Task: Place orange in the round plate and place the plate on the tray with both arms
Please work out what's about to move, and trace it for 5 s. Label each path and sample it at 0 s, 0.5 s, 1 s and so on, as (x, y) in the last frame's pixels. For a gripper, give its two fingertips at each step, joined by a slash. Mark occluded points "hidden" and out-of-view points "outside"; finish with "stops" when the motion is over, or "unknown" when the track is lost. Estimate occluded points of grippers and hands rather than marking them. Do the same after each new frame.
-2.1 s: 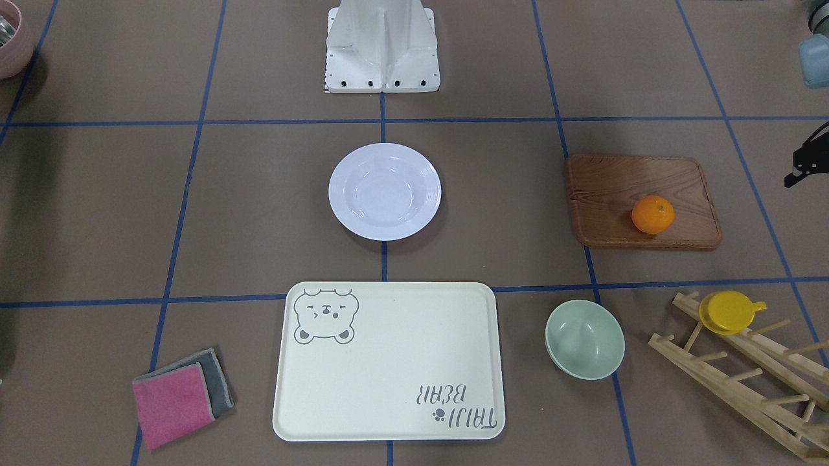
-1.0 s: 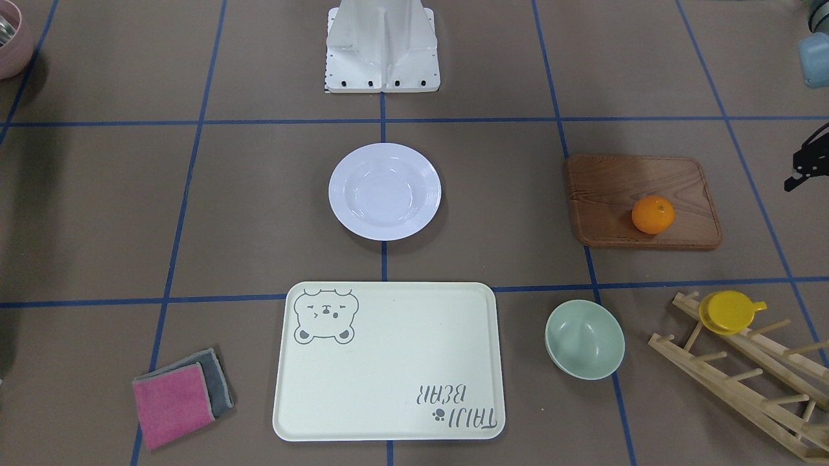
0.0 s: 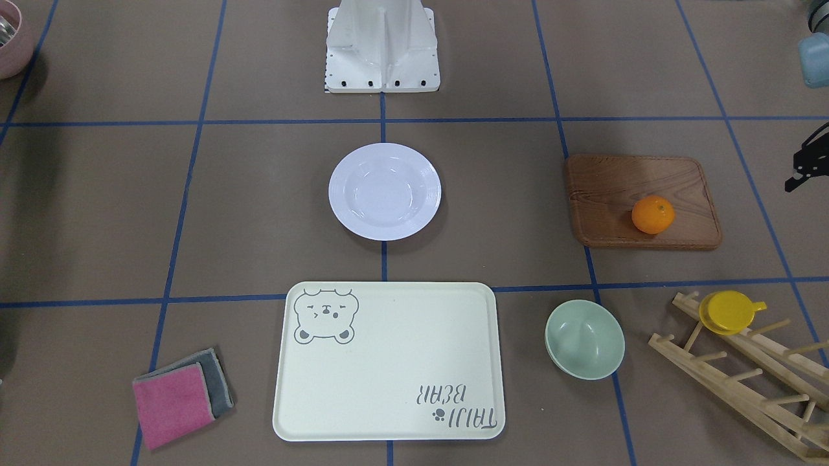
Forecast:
robot's left gripper: outside/(788, 189) outside/(787, 189) outside/(787, 190) outside/(787, 191) outside/(787, 191) (811, 219)/(760, 194) (734, 227)/(687, 205) (696, 222)/(653, 200) (678, 219)/(638, 196) (675, 221)/(635, 200) (668, 227)/(629, 205)
robot's right gripper: outside outside outside outside outside (1, 207)/outside (10, 208)/outside stops

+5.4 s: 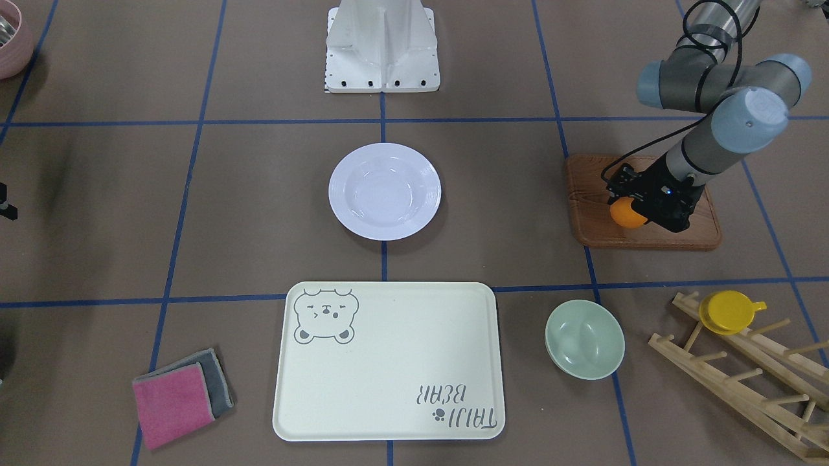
orange: (630, 211) (525, 189) (445, 182) (382, 179) (383, 181) (384, 185) stops
robot's left gripper: (642, 220)/(611, 203) (548, 194)/(512, 184) (428, 181)/(391, 175) (399, 182)/(365, 177) (402, 184)/(368, 180) (408, 196)/(366, 191) (416, 195)/(371, 189) (517, 182)/(467, 169) (561, 190)/(509, 177) (577, 202)/(524, 191) (610, 215)/(555, 205)
robot's right gripper: (14, 212)/outside (16, 212)/outside (18, 213)/outside (19, 214)/outside (20, 214)/outside (22, 214)/outside (33, 210)/outside (138, 187)/(90, 204) (252, 179)/(207, 193) (307, 195)/(268, 200) (322, 178)/(295, 183)

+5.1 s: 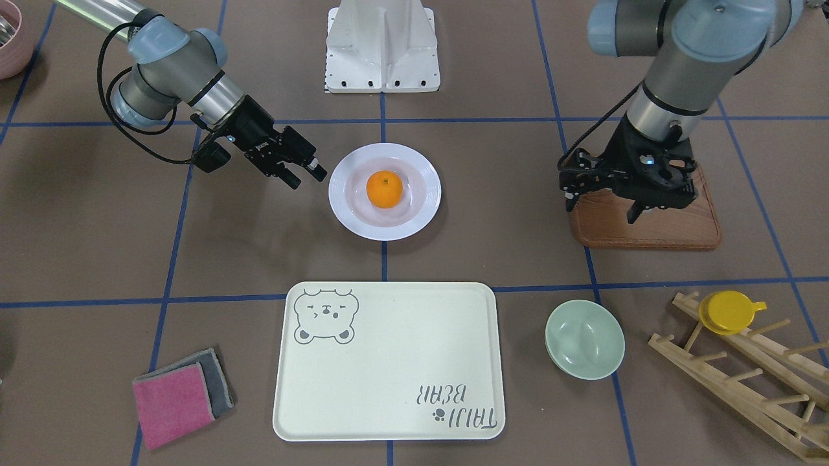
orange: (385, 189) (385, 189) (385, 189) (388, 190) (392, 190) (394, 191) (398, 199) (403, 217) (402, 278) (402, 325) (404, 356)
white round plate: (385, 192) (385, 192) (385, 192) (388, 192) (392, 193) (394, 193) (394, 197) (393, 211) (389, 266) (389, 310) (391, 341)
robot's left gripper: (626, 219)/(570, 208) (739, 227)/(680, 210) (760, 228)/(701, 210) stops
robot's right gripper: (322, 174)/(297, 180) (333, 156)/(308, 168) (347, 156)/(323, 169) (356, 159)/(335, 169) (352, 168)/(347, 170) (349, 169)/(345, 171) (348, 168)/(346, 170) (349, 174)/(348, 175) (344, 212)/(343, 212) (347, 275)/(347, 275) (353, 295)/(353, 295)

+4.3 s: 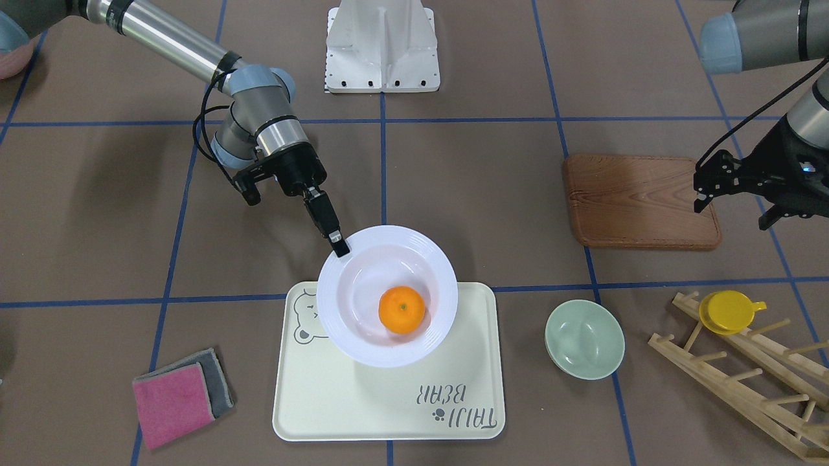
orange: (402, 309) (403, 342) (405, 357) stops
white round plate: (387, 295) (390, 327) (392, 342) stops
robot's left gripper: (759, 225)/(699, 209) (758, 223)/(698, 208) (756, 224)/(696, 208) (755, 225)/(695, 209) (754, 224)/(695, 209) (753, 223)/(694, 208) (754, 222)/(694, 206) (763, 218)/(703, 196) (783, 213)/(724, 188) outside/(769, 185) outside/(814, 172)
robot's right gripper: (345, 247)/(345, 247) (352, 290)/(352, 290) (353, 298)/(353, 298) (357, 299)/(357, 299) (359, 298)/(352, 293) (313, 260)/(302, 259) (196, 209)/(174, 220) (24, 192)/outside outside outside outside

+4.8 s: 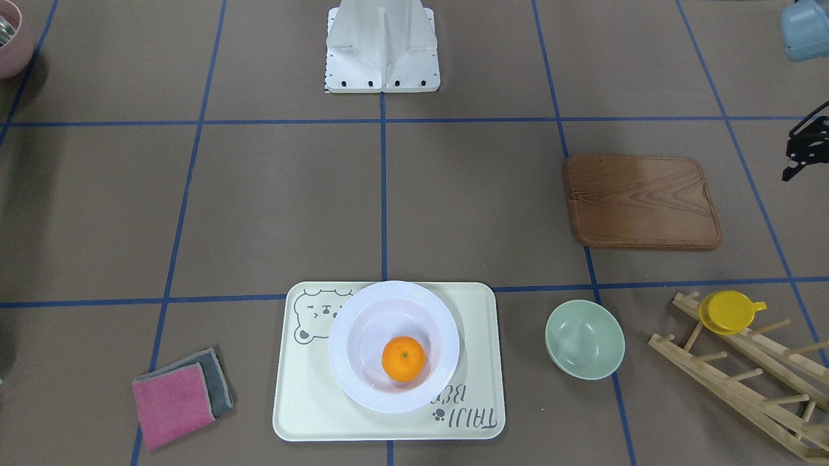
robot's left gripper: outside/(796, 176) outside/(828, 171) outside outside outside outside outside outside outside stops

